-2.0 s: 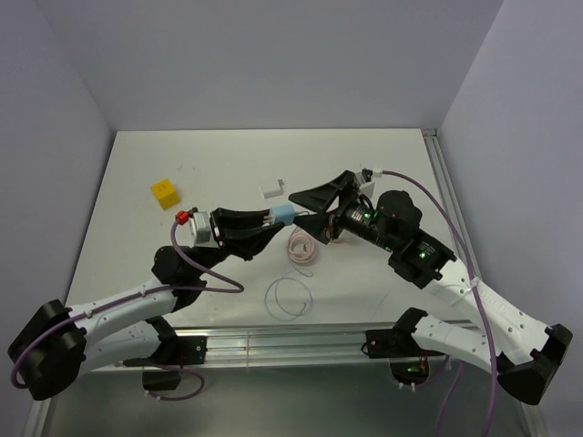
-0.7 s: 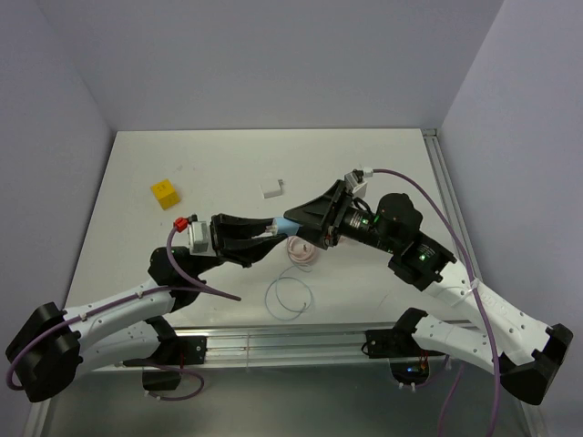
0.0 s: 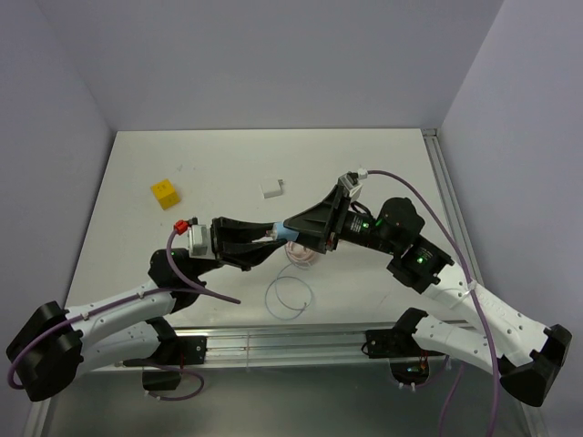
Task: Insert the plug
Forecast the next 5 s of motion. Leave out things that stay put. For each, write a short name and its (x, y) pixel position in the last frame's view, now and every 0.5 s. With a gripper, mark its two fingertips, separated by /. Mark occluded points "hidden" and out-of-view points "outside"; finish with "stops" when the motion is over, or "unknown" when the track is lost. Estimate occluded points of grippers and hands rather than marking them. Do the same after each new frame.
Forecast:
blue charger plug: (285, 231) (286, 232) (286, 232) (293, 230) (326, 223) (344, 231) (344, 235) (339, 246) (337, 251) (336, 252) (335, 245)
round pink power socket: hidden hidden hidden hidden (332, 227) (332, 227) (332, 227) (330, 229) (326, 236) (321, 239) (316, 236)
coiled pink cord: (302, 247) (302, 247) (302, 247) (302, 247) (302, 247) (302, 247) (302, 247) (302, 249) (299, 260) (297, 267) (297, 268)
thin light-blue cable: (289, 295) (289, 295) (289, 295) (289, 294) (294, 291) (300, 287) (300, 287) (300, 287) (301, 295) (302, 301) (302, 304)
robot's left gripper: (283, 227)/(285, 238) (284, 228)/(286, 239) (283, 228)/(285, 239) (278, 210)/(285, 250) (279, 167)/(290, 173) (321, 197)/(321, 197) (336, 205)/(336, 205) (327, 219)/(328, 219) (318, 232)/(318, 232) (313, 246)/(313, 246) (295, 228)/(295, 228)
robot's right gripper: (284, 222)/(285, 234) (284, 224)/(285, 236) (283, 226)/(283, 236) (292, 221)/(295, 229) (326, 220)/(337, 226) (343, 228)/(356, 235) (345, 231)/(358, 237) (336, 242)/(349, 248) (334, 252)/(347, 258) (331, 244)/(344, 250) (331, 242)/(345, 246)

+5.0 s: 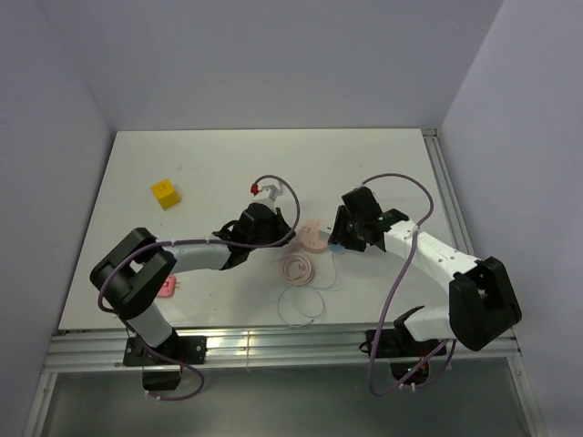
coiled pink cord: (297, 269) (325, 272) (338, 274) (339, 273) (339, 273) (337, 272) (325, 273) (319, 273) (311, 272) (314, 275) (320, 278)
thin light-blue cable: (302, 304) (315, 306) (320, 307) (320, 307) (320, 307) (320, 307) (319, 307) (319, 308) (320, 309) stops
robot's left gripper: (294, 233)/(294, 233) (301, 251)/(301, 251) (310, 266)/(310, 266) (310, 262)/(310, 262) (309, 260)/(309, 260) (305, 256)/(305, 256) (301, 245)/(301, 245) (295, 240)/(295, 240) (295, 242)/(295, 242) (293, 240)/(293, 240) (312, 255)/(312, 255)
robot's right gripper: (331, 241)/(345, 245) (330, 230)/(343, 234) (330, 229)/(344, 231) (326, 236)/(341, 235) (325, 235)/(339, 232) (319, 235)/(334, 231) (312, 238)/(326, 235) (309, 242)/(323, 238) (305, 242)/(320, 242) (303, 239)/(318, 240) (305, 251)/(335, 251)

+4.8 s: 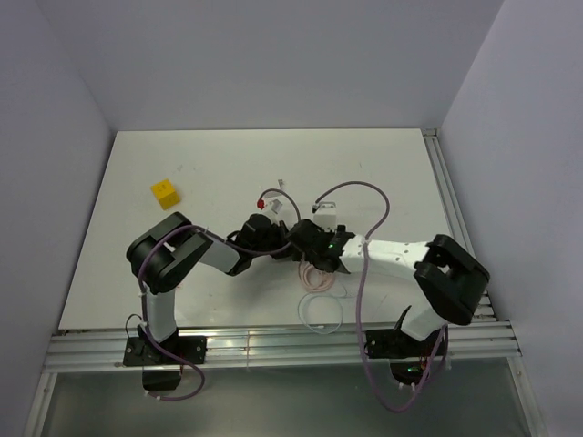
white charger plug: (271, 188) (271, 188) (271, 188) (271, 188) (271, 188) (270, 199) (291, 218) (306, 232) (310, 232) (311, 231) (312, 228)
coiled pink cord: (317, 277) (327, 282) stops
robot's left gripper: (305, 248)/(305, 248) (301, 243)/(309, 242) (267, 172)/(293, 167) (258, 188)/(283, 186) (263, 187)/(280, 185) (262, 198)/(278, 195) (289, 222)/(291, 216) (310, 237)/(310, 232) (314, 231)/(312, 231) stops
robot's right gripper: (302, 250)/(330, 250) (312, 239)/(343, 241) (329, 229)/(359, 232) (333, 228)/(362, 231) (331, 229)/(360, 232) (325, 233)/(353, 235) (305, 234)/(324, 232) (302, 232)/(319, 231) (309, 230)/(323, 232) (316, 226)/(324, 229) (313, 223)/(317, 224)

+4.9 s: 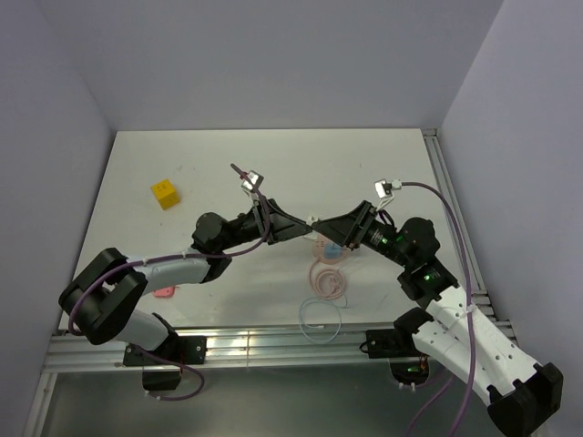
white charger plug: (312, 228) (312, 227) (313, 233) (315, 240) (315, 243) (305, 255) (304, 261) (303, 263) (300, 259) (324, 250) (352, 250)
robot's left gripper: (314, 228)/(311, 228) (315, 228)/(312, 227) (316, 231)/(313, 234) (307, 234)/(309, 249) (287, 213)/(303, 215) (296, 238)/(311, 239) (304, 254)/(305, 254) (301, 251)/(303, 252) (294, 254)/(294, 259) (297, 236)/(302, 252) (315, 210)/(316, 210)
robot's right gripper: (312, 224)/(317, 225) (313, 223)/(317, 223) (315, 228)/(319, 227) (315, 236)/(322, 232) (313, 243)/(324, 233) (301, 256)/(313, 243) (303, 258)/(315, 244) (305, 250)/(325, 235) (306, 265)/(312, 252) (312, 250)/(317, 247) (362, 248)/(371, 251)

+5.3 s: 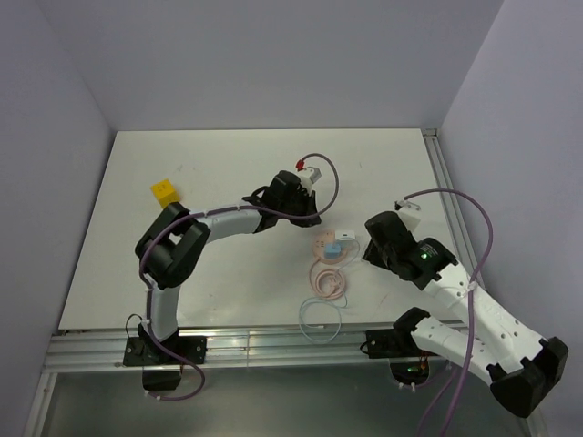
white charger plug: (368, 256) hidden hidden hidden (353, 198) (320, 224) (318, 245) (317, 255) (316, 256) stops
round pink power socket: (330, 248) (330, 248) (328, 246) (314, 250) stops
coiled pink cord: (329, 283) (329, 283) (330, 283) (355, 275) (358, 268) stops
thin light-blue cable: (321, 319) (321, 319) (322, 319) (344, 305) stops
robot's left gripper: (319, 221)/(320, 221) (324, 225)/(324, 226) (323, 234)/(323, 234) (312, 245)/(312, 245) (298, 230)/(299, 230) (280, 236)/(281, 236) (286, 250)/(286, 250) (298, 258)/(298, 258) (303, 267)/(303, 267) (286, 255)/(286, 255) (276, 252)/(276, 252)
robot's right gripper: (369, 251)/(378, 254) (359, 252)/(368, 255) (350, 245)/(359, 248) (330, 220)/(339, 222) (350, 192)/(359, 193) (321, 216)/(330, 218) (316, 247)/(324, 250) (315, 251)/(324, 253) (318, 250)/(328, 253) (312, 251)/(321, 255) (311, 249)/(320, 252)

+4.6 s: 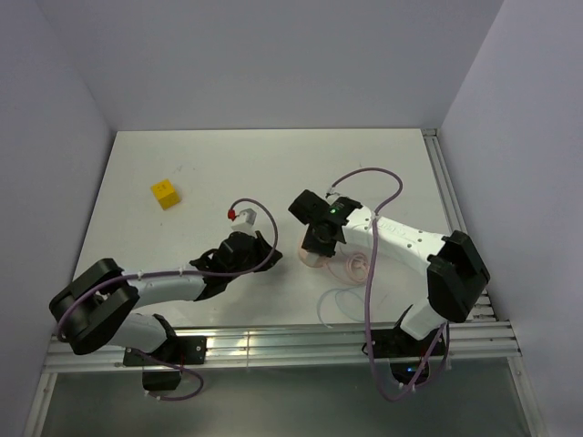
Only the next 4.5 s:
white charger plug: (313, 256) (312, 257) (314, 257) (319, 259) (322, 260) (322, 260) (321, 260) (320, 258) (322, 251) (328, 248)
round pink power socket: (315, 251) (314, 251) (316, 252) (320, 254) (321, 254) (321, 254) (321, 254) (322, 251) (323, 244) (325, 241)
coiled pink cord: (359, 268) (359, 268) (360, 268) (363, 268) (363, 268) (363, 268) (364, 268) (364, 266) (366, 260) (370, 255)
robot's right gripper: (311, 250)/(320, 253) (311, 249)/(320, 252) (312, 250)/(321, 253) (318, 252)/(327, 254) (319, 252)/(328, 254) (319, 254)/(328, 256) (318, 253)/(327, 256) (318, 253)/(327, 255) (317, 248)/(326, 250) (324, 244)/(333, 244)

